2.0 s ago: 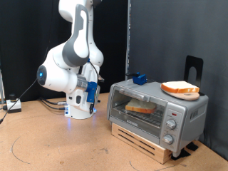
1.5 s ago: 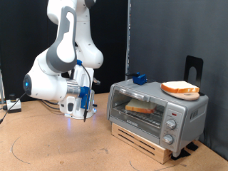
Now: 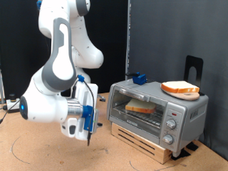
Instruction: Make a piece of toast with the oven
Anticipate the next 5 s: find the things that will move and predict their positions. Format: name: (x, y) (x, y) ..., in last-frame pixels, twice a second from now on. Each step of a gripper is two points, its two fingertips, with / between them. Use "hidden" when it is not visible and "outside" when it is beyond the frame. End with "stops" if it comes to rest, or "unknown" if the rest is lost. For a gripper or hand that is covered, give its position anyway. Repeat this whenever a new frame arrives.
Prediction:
gripper: (101, 124)/(104, 103) (111, 137)/(115, 115) (115, 143)/(120, 120) (123, 149)/(127, 125) (139, 155)/(143, 131) (145, 157)/(149, 134) (149, 153)/(151, 131) (155, 153)/(158, 131) (160, 152)/(162, 131) (164, 150)/(167, 132) (167, 142)/(168, 135)

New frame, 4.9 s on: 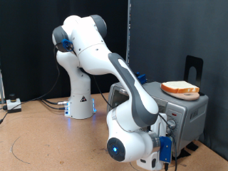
gripper: (167, 144)/(168, 134) (167, 142)/(168, 136) (167, 142)/(167, 136) (164, 150)/(166, 132) (162, 153)/(164, 132) (162, 152)/(164, 131) (164, 149)/(165, 134) (164, 142)/(165, 139) (165, 142)/(165, 139) (165, 142)/(165, 139) (167, 145)/(168, 134)

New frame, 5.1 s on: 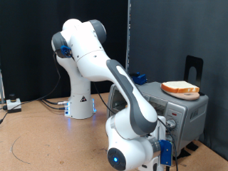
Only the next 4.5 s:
gripper: (167, 148)/(168, 133) (166, 152)/(167, 132) (167, 145)/(167, 131) (166, 141)/(166, 138) (166, 142)/(166, 139) (166, 141)/(166, 139) (166, 141)/(166, 139) (166, 142)/(166, 139) (165, 146)/(165, 140) (158, 148)/(156, 130)

